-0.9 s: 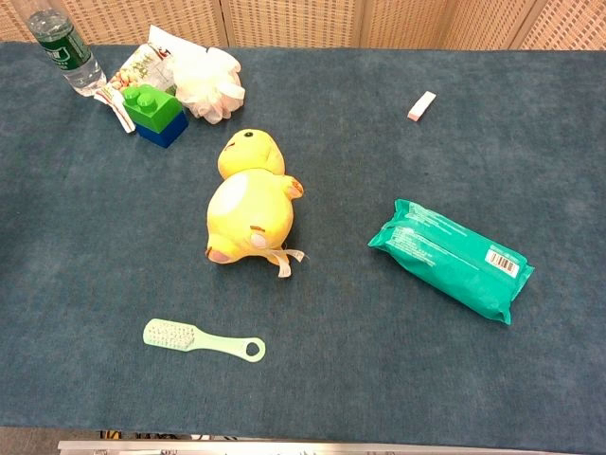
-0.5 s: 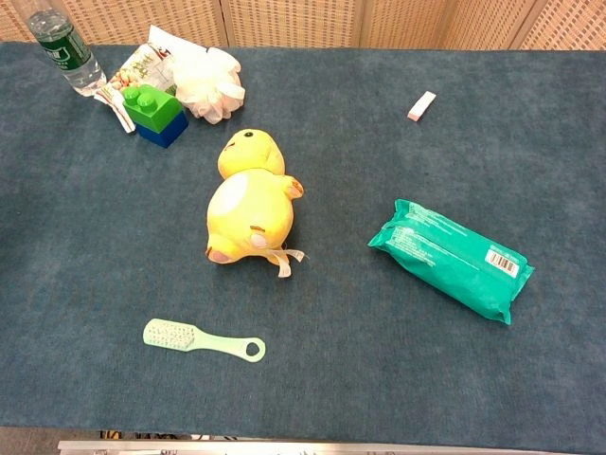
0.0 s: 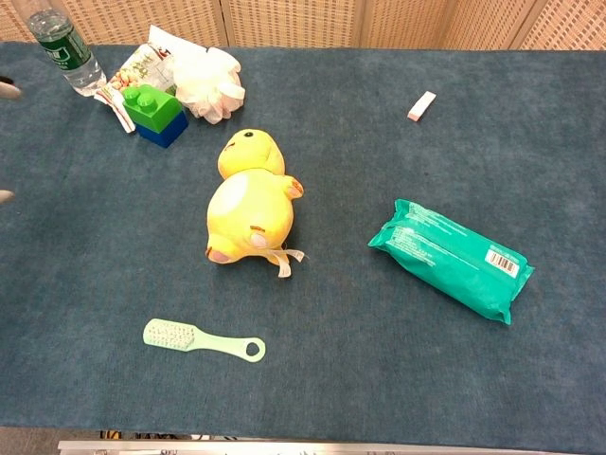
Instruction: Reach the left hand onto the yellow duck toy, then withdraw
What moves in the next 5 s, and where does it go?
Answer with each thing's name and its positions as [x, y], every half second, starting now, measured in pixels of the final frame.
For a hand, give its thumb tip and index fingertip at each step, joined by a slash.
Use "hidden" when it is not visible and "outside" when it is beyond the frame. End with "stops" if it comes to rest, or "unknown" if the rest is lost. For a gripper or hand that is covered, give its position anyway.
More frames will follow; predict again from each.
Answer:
left robot hand: [13, 195]/[21, 94] [110, 215]/[147, 113] [174, 228]/[221, 137] [228, 240]/[279, 155] [255, 245]/[301, 159] [265, 271]/[312, 184] [273, 266]/[318, 179] [279, 265]/[321, 178] [276, 275]/[320, 185] [275, 260]/[319, 171] [275, 268]/[318, 181]

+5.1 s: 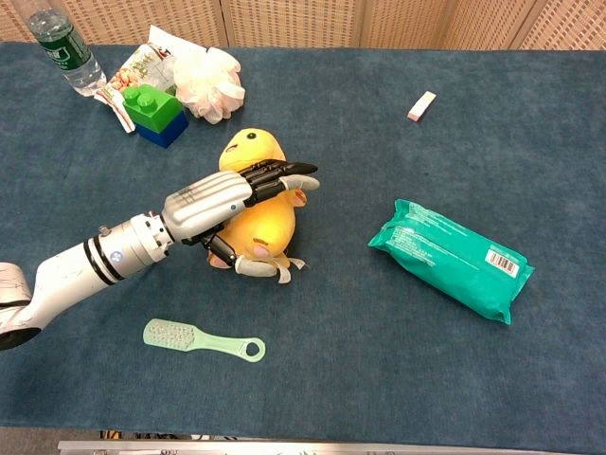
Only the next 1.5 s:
left robot hand: [275, 271]/[318, 185] [248, 264]/[292, 167] [170, 203]/[192, 99] [99, 169]/[101, 61]

